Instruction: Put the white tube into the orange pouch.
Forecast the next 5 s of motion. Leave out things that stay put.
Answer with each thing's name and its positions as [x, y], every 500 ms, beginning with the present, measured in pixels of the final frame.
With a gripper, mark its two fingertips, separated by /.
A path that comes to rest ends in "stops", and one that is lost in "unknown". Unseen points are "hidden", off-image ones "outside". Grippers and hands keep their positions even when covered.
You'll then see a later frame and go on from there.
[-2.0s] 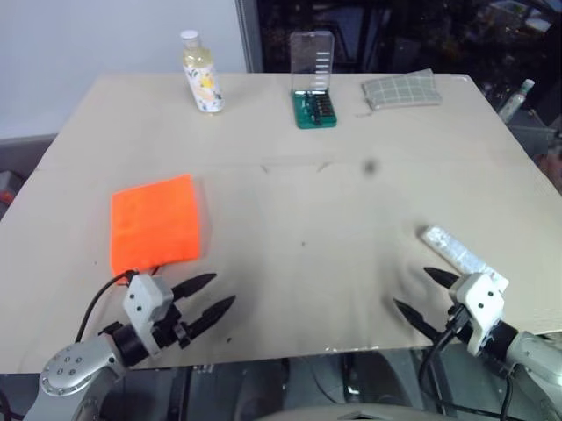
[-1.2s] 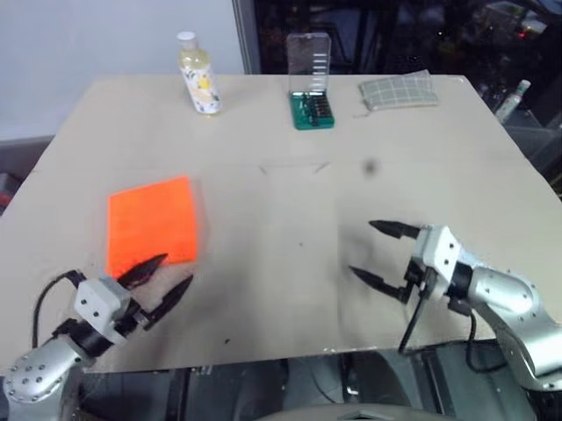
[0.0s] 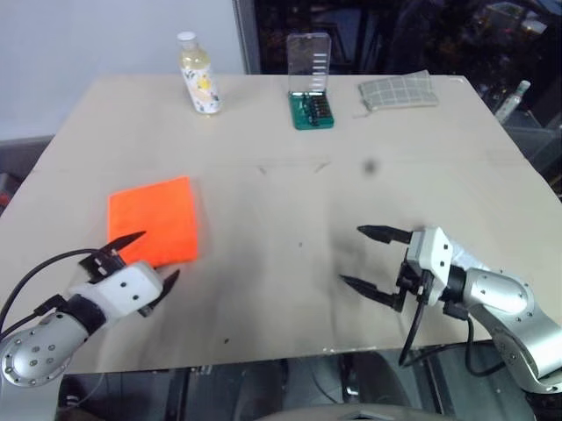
orange drawstring pouch: [154, 225] [154, 225] [153, 223] [171, 214] [206, 206] [221, 207] [226, 207] [231, 207] [235, 206] [239, 205] [243, 204]
white tube: [464, 258] [464, 258] [464, 258] [464, 258] [464, 258] [464, 258] [464, 258] [464, 258] [459, 258] [448, 258] [437, 259]
left gripper: [147, 232]/[180, 269] [134, 233]/[162, 270] [139, 233]/[158, 258] [180, 224]/[184, 231] [232, 204]/[238, 210] [237, 206]/[254, 218] [243, 203]/[257, 214] [250, 200]/[260, 210] [259, 198]/[263, 201] [262, 193]/[265, 196] [264, 187]/[267, 191]
right gripper: [357, 228]/[339, 275] [356, 230]/[338, 277] [353, 229]/[336, 280] [359, 227]/[341, 274] [371, 224]/[349, 262] [380, 222]/[355, 257] [381, 223]/[355, 257] [382, 223]/[355, 257] [390, 227]/[368, 257] [405, 234]/[389, 255] [419, 242]/[410, 253]

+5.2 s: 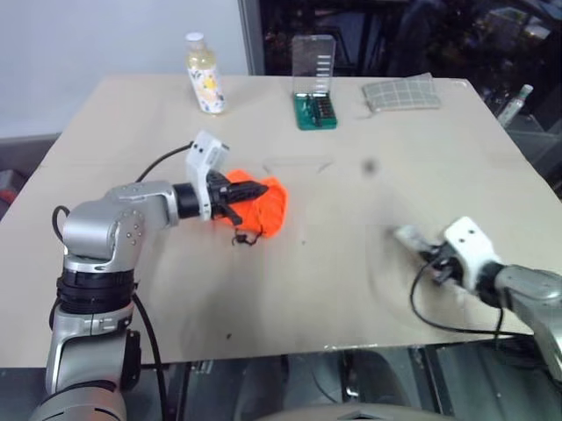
orange drawstring pouch: [245, 203] [238, 208] [228, 214] [223, 217] [219, 224] [233, 237] [263, 248] [268, 252] [268, 250] [267, 248] [271, 246]
white tube: [433, 259] [354, 238] [301, 218] [283, 212] [278, 213] [279, 212] [299, 221] [320, 243] [326, 247] [328, 239] [331, 233]
left gripper: [265, 185]/[268, 189] [269, 194]/[271, 198] [274, 206]/[276, 209] [271, 212]/[273, 215] [273, 216]/[275, 219] [280, 209]/[282, 213] [291, 203]/[294, 207] [305, 233]/[308, 239] [308, 236]/[311, 242] [294, 224]/[296, 231] [303, 204]/[305, 212]
right gripper: [425, 245]/[418, 253] [347, 228]/[342, 239] [299, 216]/[294, 228] [307, 212]/[299, 224] [309, 204]/[302, 225] [294, 178]/[292, 213] [333, 190]/[328, 216] [363, 224]/[347, 243] [355, 232]/[338, 261] [346, 224]/[335, 260] [348, 225]/[342, 247]

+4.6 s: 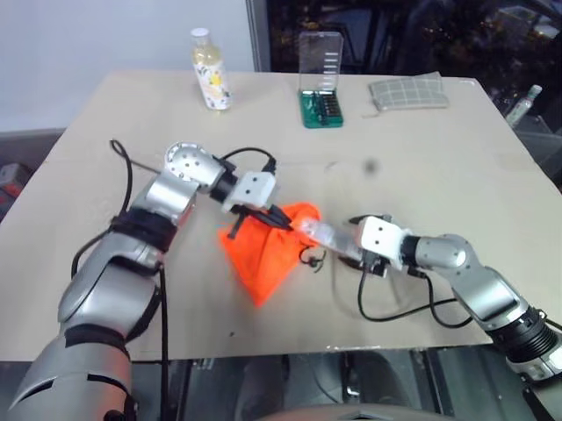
orange drawstring pouch: [268, 248] [272, 246] [272, 243] [282, 242] [296, 225] [294, 223] [295, 223] [328, 195] [340, 190] [344, 191] [346, 189]
white tube: [328, 238] [332, 232] [329, 212] [329, 219] [334, 221] [312, 220] [313, 219] [340, 194] [348, 192] stops
left gripper: [291, 222]/[292, 230] [306, 199]/[308, 207] [317, 205]/[321, 211] [325, 197]/[328, 203] [329, 181]/[333, 186] [336, 184]/[339, 190] [333, 178]/[337, 183] [342, 147]/[347, 151] [354, 142]/[360, 146] [362, 142]/[367, 146] [363, 138]/[368, 143]
right gripper: [348, 221]/[338, 258] [349, 226]/[342, 245] [344, 209]/[343, 218] [335, 211]/[334, 215] [343, 215]/[345, 219] [321, 212]/[321, 217] [320, 209]/[319, 219] [356, 174]/[346, 196] [386, 176]/[365, 193] [388, 204]/[363, 214] [362, 229]/[342, 237]

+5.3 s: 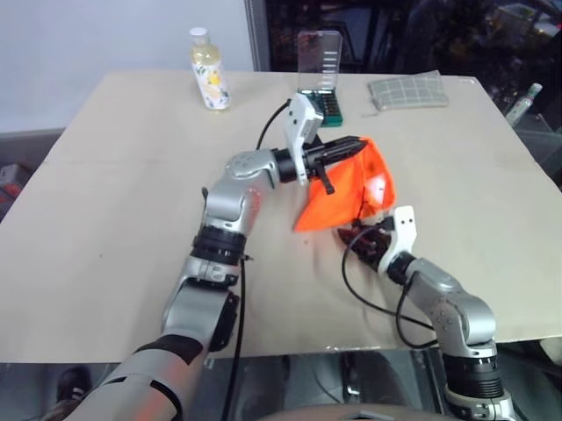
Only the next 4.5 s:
orange drawstring pouch: [346, 189] [348, 194] [352, 200] [351, 202] [350, 202] [350, 203] [347, 204] [345, 206] stops
white tube: [352, 193] [353, 196] [354, 201] [354, 202] [352, 202] [352, 203] [350, 204] [346, 206] stops
left gripper: [363, 138]/[368, 142] [380, 144]/[388, 155] [401, 151]/[412, 171] [426, 143]/[440, 167] [434, 148]/[443, 164] [435, 153]/[440, 163] [414, 168]/[418, 175] [391, 188]/[394, 194] [340, 194]/[351, 208] [271, 184]/[294, 210]
right gripper: [352, 224]/[337, 230] [389, 195]/[385, 200] [440, 158]/[437, 162] [446, 140]/[442, 146] [441, 138]/[438, 144] [440, 136]/[437, 143] [475, 108]/[472, 114] [504, 108]/[502, 113] [496, 188]/[480, 200] [495, 246]/[458, 268]

